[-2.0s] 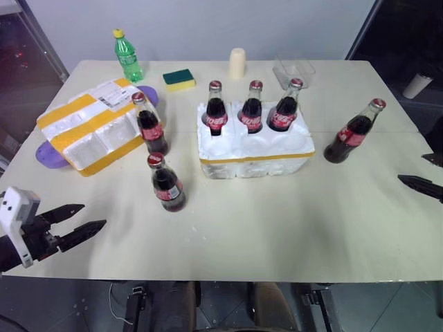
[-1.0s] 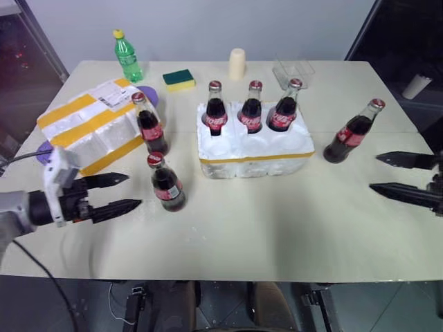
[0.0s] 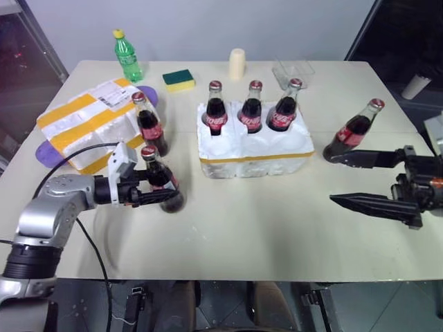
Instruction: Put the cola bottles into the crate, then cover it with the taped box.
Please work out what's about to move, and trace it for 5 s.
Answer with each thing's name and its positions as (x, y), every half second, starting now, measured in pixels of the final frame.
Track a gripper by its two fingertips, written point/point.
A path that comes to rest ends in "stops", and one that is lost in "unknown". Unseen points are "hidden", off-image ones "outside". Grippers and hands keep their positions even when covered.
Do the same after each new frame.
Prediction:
glass cola bottle: (163, 181) (212, 107) (255, 107) (264, 126) (258, 131) stops
glass cola bottle: (150, 127) (150, 127) (150, 127) (150, 127) (150, 127) (150, 127) (150, 127) (150, 127) (167, 107) (187, 88) (209, 103)
left gripper: (168, 174)/(179, 192) (217, 107)/(233, 123) (262, 106)/(274, 122) (265, 125)/(276, 143) (223, 114)/(241, 138) (118, 122)/(150, 130) (135, 119)/(165, 127) (149, 116)/(181, 124) (165, 102)/(191, 113) (199, 85)/(217, 103) (219, 98)/(233, 119)
right gripper: (330, 158)/(329, 197) (326, 158)/(320, 193) (331, 149)/(318, 180) (331, 151)/(315, 180) (320, 149)/(305, 178) (313, 146)/(301, 174) (310, 144)/(298, 172) (311, 143)/(298, 169) (319, 145)/(304, 171) (321, 149)/(306, 174) (325, 153)/(308, 177)

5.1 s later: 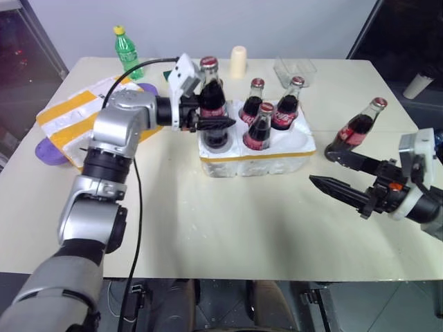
glass cola bottle: (213, 106) (217, 120) (219, 133) stops
glass cola bottle: (352, 133) (352, 133) (352, 133) (352, 133) (353, 133) (352, 126) (339, 88) (300, 122) (296, 131) stops
left gripper: (223, 101)/(236, 122) (220, 109)/(232, 132) (210, 104)/(218, 133) (229, 135)/(233, 170) (229, 134)/(236, 169) (227, 130)/(235, 165) (222, 127)/(231, 160) (219, 124)/(229, 157) (154, 102)/(175, 134) (33, 128)/(66, 156) (56, 138)/(73, 159)
right gripper: (325, 154)/(309, 177) (337, 148)/(316, 170) (361, 141)/(332, 160) (386, 137)/(354, 142) (367, 131)/(341, 134) (357, 114)/(332, 124) (336, 82)/(312, 92) (293, 119)/(278, 133) (334, 91)/(309, 109) (354, 122)/(335, 145) (359, 123)/(338, 147)

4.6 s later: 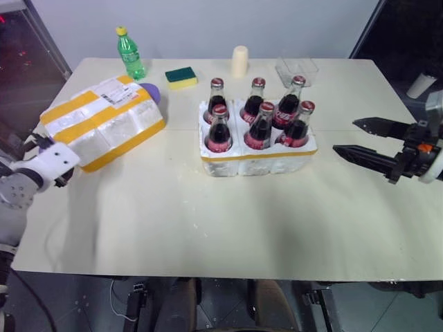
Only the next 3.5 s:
white foam box with yellow tape: (97, 126) (102, 122) (105, 116) (160, 47) (223, 19) (248, 51) (263, 86) (263, 109)
left gripper: (46, 138)/(69, 165) (59, 138)/(74, 158) (69, 137)/(76, 150) (101, 61)/(109, 76) (140, 20)/(147, 35) (166, 53)/(170, 66) (184, 83)/(186, 98) (179, 108)/(181, 133)
right gripper: (352, 122)/(332, 147) (361, 124)/(340, 147) (372, 125)/(349, 148) (375, 130)/(350, 152) (374, 135)/(349, 154) (372, 135)/(345, 152) (369, 134)/(343, 151) (367, 134)/(341, 151)

